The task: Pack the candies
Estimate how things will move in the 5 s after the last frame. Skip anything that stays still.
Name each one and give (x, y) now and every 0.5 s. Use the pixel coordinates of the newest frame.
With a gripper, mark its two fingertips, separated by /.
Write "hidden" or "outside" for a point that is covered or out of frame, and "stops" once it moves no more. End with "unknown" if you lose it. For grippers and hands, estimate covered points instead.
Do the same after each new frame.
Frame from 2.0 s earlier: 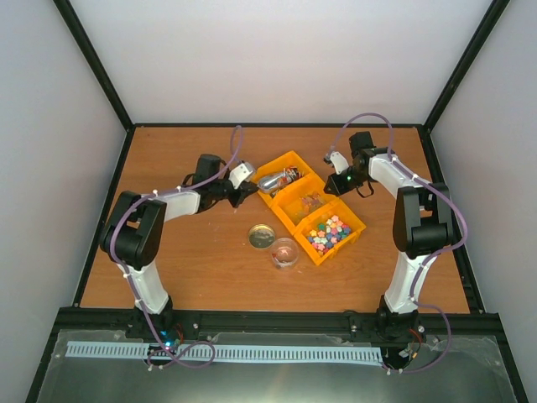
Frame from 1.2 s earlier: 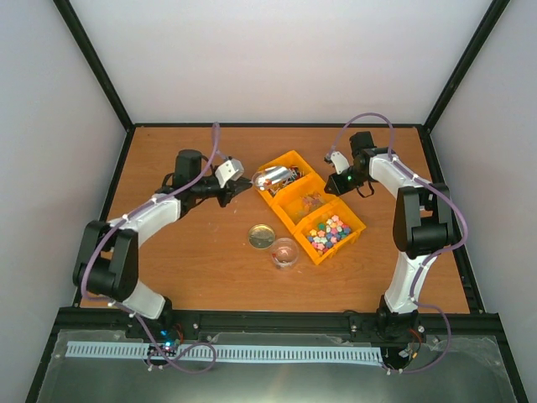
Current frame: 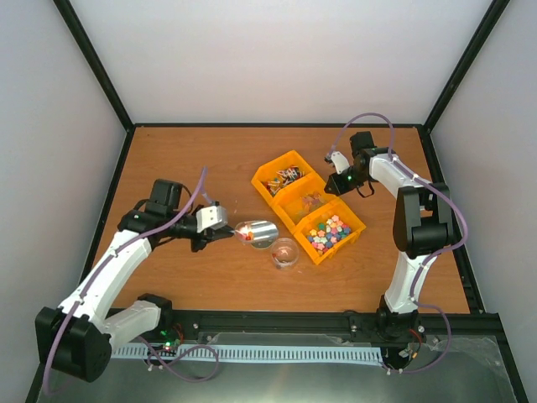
metal scoop: (254, 232) (254, 237) (256, 237) (260, 231) (270, 207) (279, 198) (284, 202) (292, 202) (301, 199) (311, 196) (313, 196)
robot's left gripper: (232, 230)/(232, 233) (232, 240)/(232, 242) (241, 235)/(241, 237) (243, 234)/(243, 236) (258, 196)/(259, 198) (273, 194)/(274, 196) (279, 197)/(279, 199) (287, 199)/(288, 200) (292, 198)/(293, 199) (298, 197)/(299, 199) (303, 200)/(304, 202)

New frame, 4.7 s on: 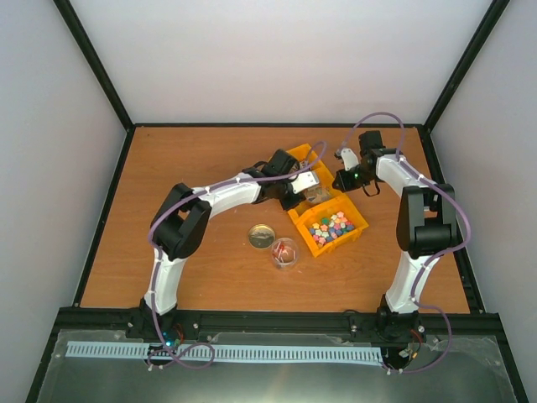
metal scoop: (314, 195) (313, 197) (311, 200) (304, 197) (296, 193) (286, 191) (267, 232) (261, 245) (260, 241) (259, 238) (258, 232)
robot's left gripper: (305, 198)/(305, 200) (302, 201)/(302, 202) (295, 203)/(296, 204) (287, 201)/(288, 202) (280, 190)/(280, 192) (264, 193)/(265, 195) (245, 230)/(245, 232) (240, 242)/(240, 244) (243, 235)/(243, 237) (243, 236)/(243, 238) (240, 230)/(240, 232)

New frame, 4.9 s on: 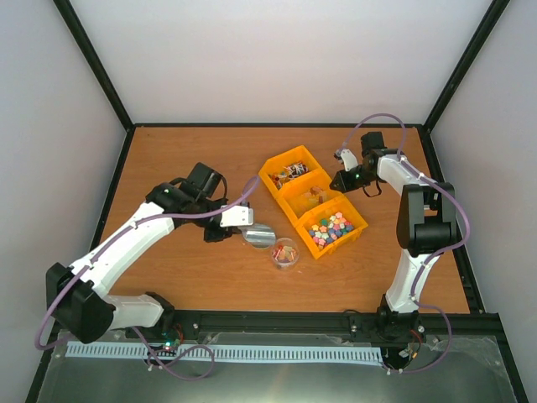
metal scoop: (257, 235) (265, 204) (282, 200) (293, 204) (304, 202) (303, 203) (302, 204) (301, 199) (299, 194) (299, 191) (288, 201)
robot's left gripper: (241, 230)/(240, 232) (249, 203)/(249, 206) (271, 194)/(271, 196) (287, 195)/(287, 196) (298, 200)/(298, 202) (304, 200)/(305, 202) (292, 206)/(292, 208) (287, 200)/(287, 201) (281, 195)/(281, 196) (281, 197)/(282, 199) (271, 199)/(272, 201)

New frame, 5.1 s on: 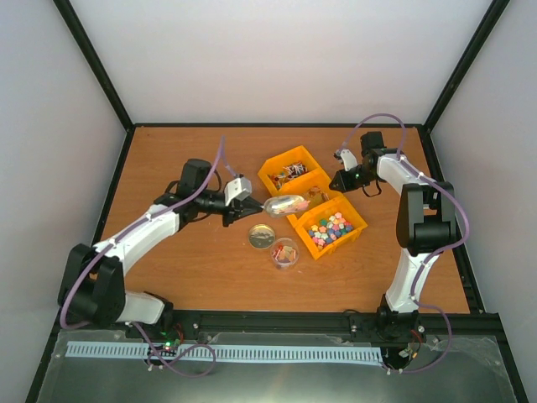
metal scoop: (283, 206) (270, 225) (259, 242) (260, 238) (258, 229) (253, 216) (248, 203) (232, 192) (209, 189) stops
robot's left gripper: (261, 206)/(261, 208) (245, 237)/(245, 239) (241, 240)/(241, 241) (243, 235)/(243, 237) (242, 234)/(242, 236) (245, 235)/(245, 237) (239, 214)/(239, 215) (215, 194)/(216, 196) (196, 193)/(198, 193) (197, 195)/(198, 195) (197, 200)/(201, 201)
robot's right gripper: (330, 188)/(332, 188) (330, 188)/(332, 188) (330, 188)/(332, 188) (330, 188)/(332, 188) (330, 188)/(332, 188) (329, 189)/(333, 188) (326, 193)/(338, 190) (331, 184)/(346, 181) stops

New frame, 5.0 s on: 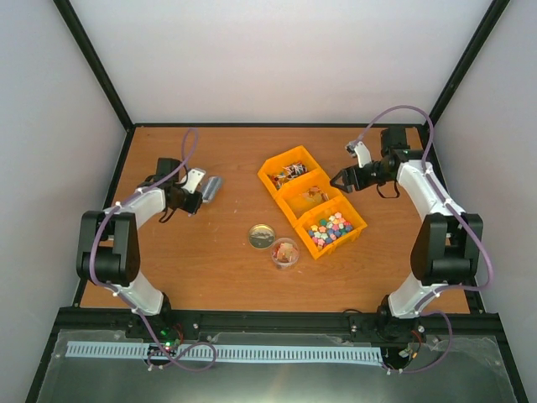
yellow three-compartment candy bin: (312, 202) (312, 202) (312, 202) (315, 201) (331, 192) (337, 188) (343, 185) stops
gold jar lid: (262, 237) (262, 237) (262, 237) (262, 237) (262, 237) (262, 237) (262, 237) (259, 232) (247, 213) (258, 207) (270, 227)
robot's left gripper: (197, 200)/(201, 201) (189, 192)/(206, 200) (181, 172)/(208, 186) (187, 175)/(212, 189) (201, 188)/(222, 206) (195, 187)/(218, 203) (192, 185)/(217, 201) (192, 187)/(217, 203) (194, 184)/(218, 202) (205, 180)/(217, 214) (250, 193)/(248, 231)
robot's right gripper: (331, 184)/(346, 178) (315, 191)/(328, 183) (272, 229)/(285, 215) (265, 235)/(281, 221) (285, 212)/(303, 201) (283, 209)/(298, 196) (262, 221)/(271, 210) (263, 225)/(265, 222) (252, 202)/(252, 202) (262, 198)/(262, 198) (276, 221)/(276, 221)

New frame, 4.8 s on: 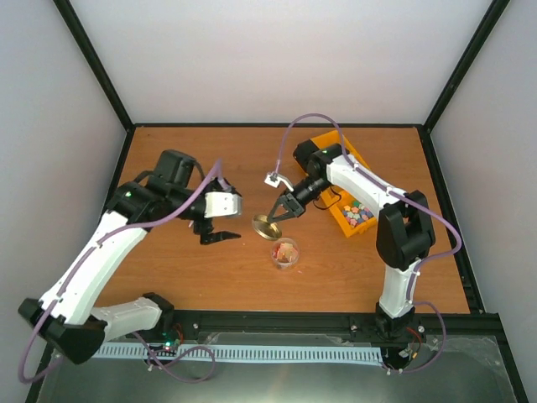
gold jar lid: (267, 227) (277, 227) (283, 227) (283, 223) (282, 221) (283, 224) (285, 226) (285, 236) (284, 247) stops
robot's left gripper: (239, 196)/(239, 235) (272, 202)/(266, 233) (279, 217)/(276, 229) (276, 224)/(275, 227) (274, 221)/(273, 224) (277, 227)/(277, 229) (276, 226)/(276, 231) (263, 209)/(268, 234) (259, 219)/(263, 249) (261, 234)/(263, 264) (264, 240)/(265, 268)
robot's right gripper: (269, 220)/(269, 220) (281, 218)/(281, 218) (281, 220)/(281, 220) (283, 218)/(284, 216) (307, 210)/(311, 193) (292, 229)/(294, 218) (292, 228)/(292, 225) (293, 232)/(293, 232) (292, 244)/(292, 244) stops

